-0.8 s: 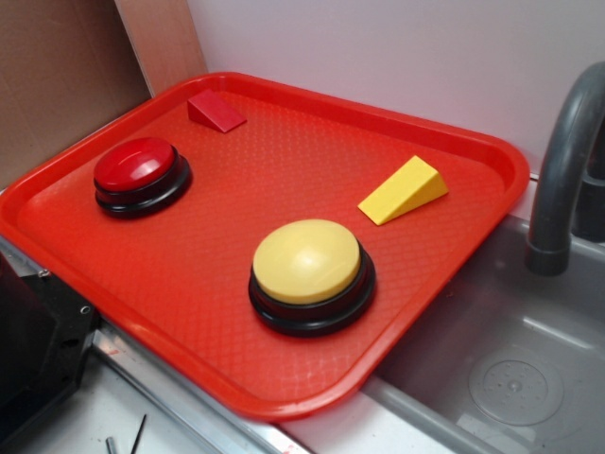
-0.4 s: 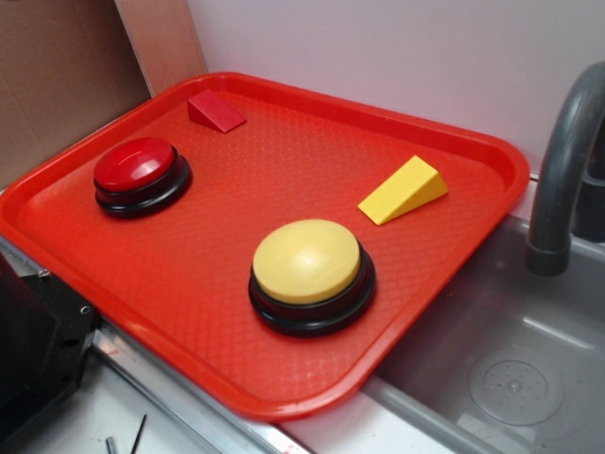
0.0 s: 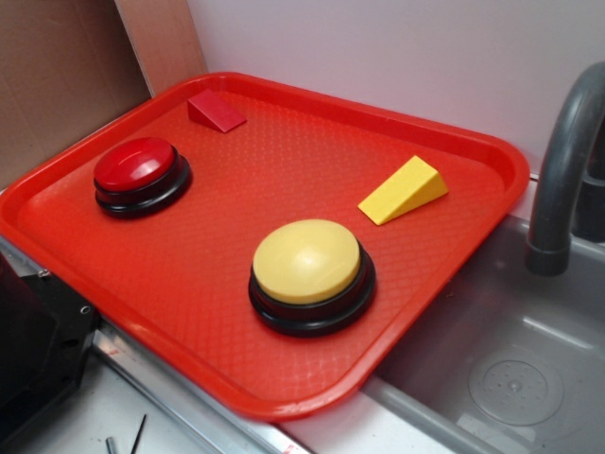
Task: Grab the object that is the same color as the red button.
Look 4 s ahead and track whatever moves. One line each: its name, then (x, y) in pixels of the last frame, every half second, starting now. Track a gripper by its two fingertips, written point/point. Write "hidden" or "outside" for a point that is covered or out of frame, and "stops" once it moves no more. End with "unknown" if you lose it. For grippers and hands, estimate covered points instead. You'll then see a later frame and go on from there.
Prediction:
red wedge block: (215, 111) (215, 111) (215, 111) (215, 111) (215, 111) (217, 111) (219, 111) (223, 73) (226, 36)
robot's right gripper: outside (102, 24)/(182, 5) (146, 48)/(215, 19) (164, 89)/(221, 63) (177, 110)/(227, 84) (191, 124)/(236, 101) (202, 122)/(237, 104) (207, 112)/(248, 99) (227, 57)/(276, 44)

